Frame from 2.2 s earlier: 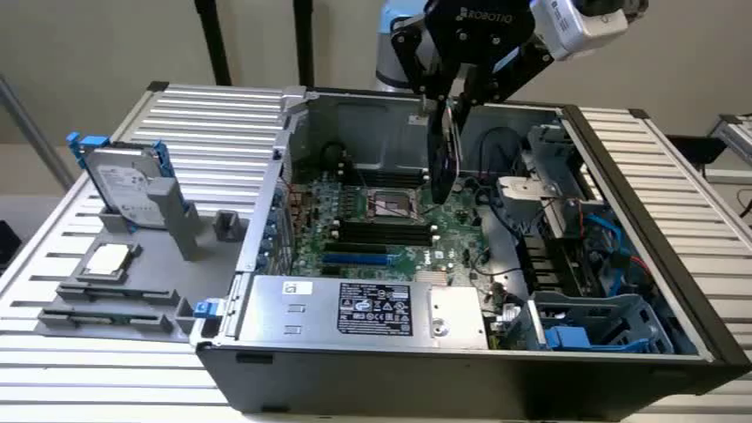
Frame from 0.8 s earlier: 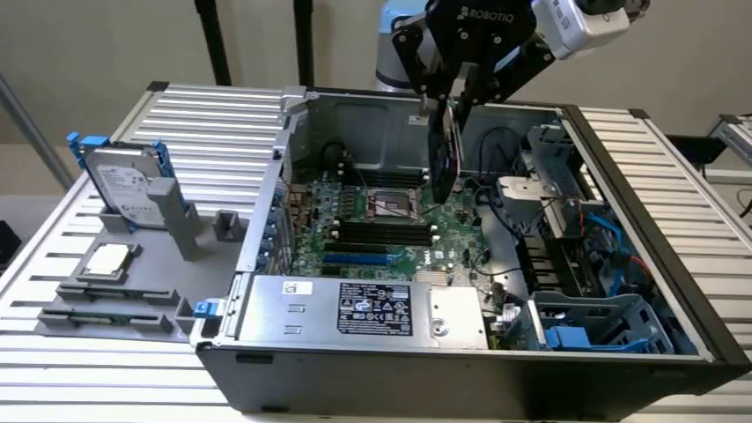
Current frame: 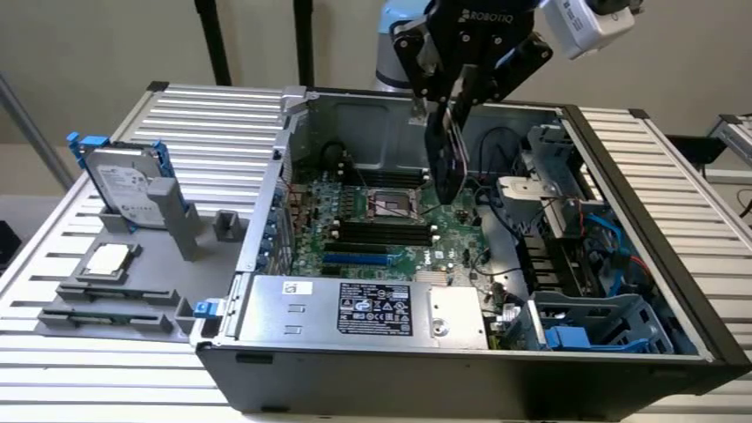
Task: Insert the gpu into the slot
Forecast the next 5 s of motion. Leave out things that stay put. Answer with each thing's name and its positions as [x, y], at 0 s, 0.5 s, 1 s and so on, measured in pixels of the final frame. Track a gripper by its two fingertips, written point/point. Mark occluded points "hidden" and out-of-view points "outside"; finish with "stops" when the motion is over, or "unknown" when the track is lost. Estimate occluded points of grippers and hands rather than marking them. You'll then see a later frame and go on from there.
graphics card with black cooler: [444, 149] [443, 150] [442, 150] [441, 151] [438, 152] [436, 153] [434, 154] [432, 156] [430, 159] [428, 162] [427, 165]
gripper: [450, 127]/[434, 127] [448, 129]/[432, 130] [446, 131]/[431, 132] [445, 133]/[430, 136] [443, 136]/[429, 139] [441, 139]/[429, 143] [440, 141]/[429, 146] [440, 144]/[430, 150] [440, 146]/[431, 153] [440, 148]/[432, 156] [440, 151]/[433, 159]

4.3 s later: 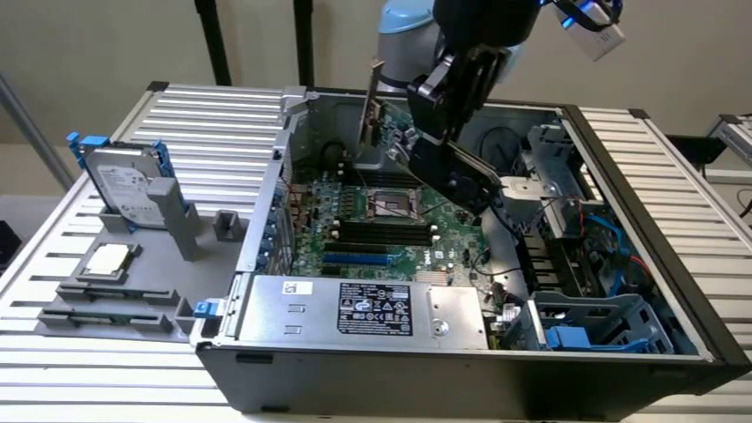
graphics card with black cooler: [429, 161] [428, 164] [427, 167] [425, 170] [424, 173] [425, 176] [425, 178] [423, 179] [416, 181] [411, 185] [405, 190]
gripper: [440, 147]/[431, 154] [440, 150]/[432, 158] [439, 154]/[433, 162] [438, 158]/[434, 167] [437, 162]/[434, 172] [437, 166]/[435, 176] [438, 168]/[437, 178] [435, 168]/[434, 178] [427, 169]/[426, 179] [421, 173]/[421, 183] [416, 177]/[416, 187]

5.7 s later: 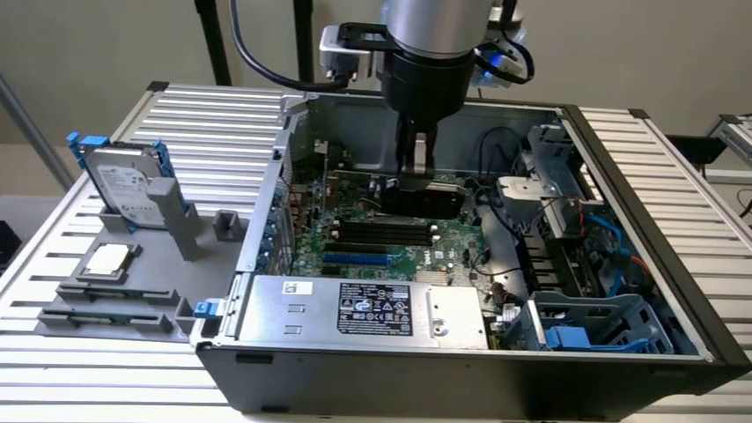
graphics card with black cooler: [394, 196] [380, 201] [367, 207] [360, 211] [359, 217] [358, 221] [355, 226] [354, 229] [352, 232] stops
gripper: [404, 184]/[404, 194] [390, 189]/[390, 199] [375, 194]/[375, 205] [370, 199]/[370, 210] [369, 205]/[369, 216] [369, 210]/[369, 221] [367, 215]/[368, 226] [366, 219]/[366, 229] stops

